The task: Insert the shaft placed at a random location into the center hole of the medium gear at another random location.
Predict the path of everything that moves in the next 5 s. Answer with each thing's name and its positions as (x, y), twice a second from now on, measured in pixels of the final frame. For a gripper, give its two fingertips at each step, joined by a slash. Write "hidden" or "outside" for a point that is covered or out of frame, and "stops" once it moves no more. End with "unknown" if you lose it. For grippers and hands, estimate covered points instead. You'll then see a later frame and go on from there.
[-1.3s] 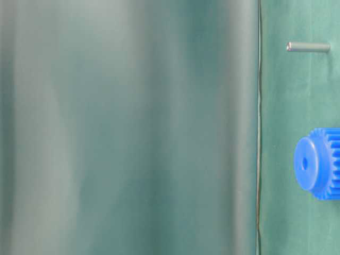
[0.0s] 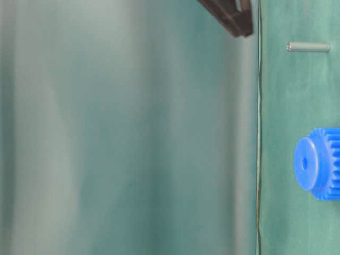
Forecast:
metal shaft: (309, 47) (309, 47) (309, 47) (291, 48) (263, 51) (245, 57) (247, 94) (247, 140) (249, 163) (259, 165) (278, 165)
black robot gripper: (248, 35)/(238, 35) (288, 49)/(274, 46) (296, 54)/(286, 51) (276, 54)/(271, 52) (247, 56)/(242, 53) (230, 62)/(227, 60) (231, 100)/(228, 97) (231, 147)/(227, 143) (231, 170)/(228, 166) (242, 173)/(238, 168) (263, 173)/(258, 168)

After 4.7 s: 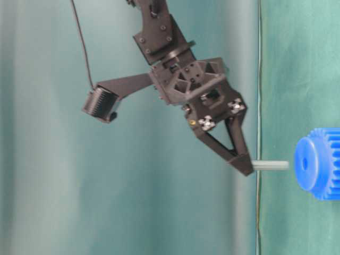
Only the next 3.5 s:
metal shaft: (267, 165) (286, 164) (302, 164) (315, 166) stops
black robot gripper: (249, 173)/(245, 168) (274, 173)/(268, 168) (290, 173)/(284, 168) (302, 175)/(296, 170) (302, 175)/(296, 170) (312, 182)/(289, 165) (241, 178)/(224, 163) (229, 168)/(213, 153)

